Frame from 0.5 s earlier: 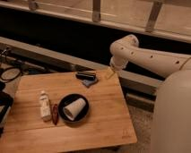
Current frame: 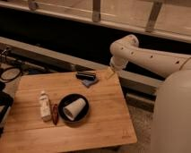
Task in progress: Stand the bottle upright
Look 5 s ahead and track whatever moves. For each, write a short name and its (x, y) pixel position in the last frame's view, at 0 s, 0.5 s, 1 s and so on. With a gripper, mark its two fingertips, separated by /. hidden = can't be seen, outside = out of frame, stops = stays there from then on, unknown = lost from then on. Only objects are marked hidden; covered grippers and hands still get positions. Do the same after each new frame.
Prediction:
robot's right gripper: (107, 78)/(121, 67) (107, 78)/(121, 67) (107, 78)/(121, 67) (107, 78)/(121, 67) (100, 77)/(113, 65) (96, 77)/(109, 64) (90, 77)/(101, 64) (87, 77)/(99, 63) (84, 76)/(95, 63) (82, 77)/(93, 63) (81, 77)/(92, 64)

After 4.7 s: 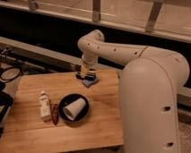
robot's right gripper: (82, 77)/(93, 63) (81, 77)/(92, 64) (80, 77)/(90, 63) (79, 77)/(89, 63) (77, 77)/(87, 63) (75, 78)/(85, 64) (74, 78)/(83, 65) (73, 79)/(81, 65) (71, 80)/(79, 66) (69, 80)/(76, 66) (66, 81)/(72, 66)

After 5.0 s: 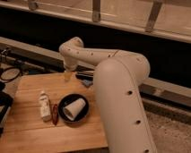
robot's right gripper: (66, 81)/(72, 66) (63, 82)/(69, 67) (58, 84)/(64, 69) (56, 87)/(61, 71) (56, 87)/(60, 72) (54, 89)/(58, 73) (52, 92)/(56, 77) (50, 92)/(56, 76) (45, 86)/(56, 73) (38, 90)/(49, 76) (38, 91)/(49, 77)

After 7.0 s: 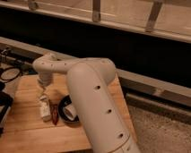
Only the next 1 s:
robot's right gripper: (39, 98)/(50, 85) (36, 97)/(49, 85) (35, 98)/(47, 85)

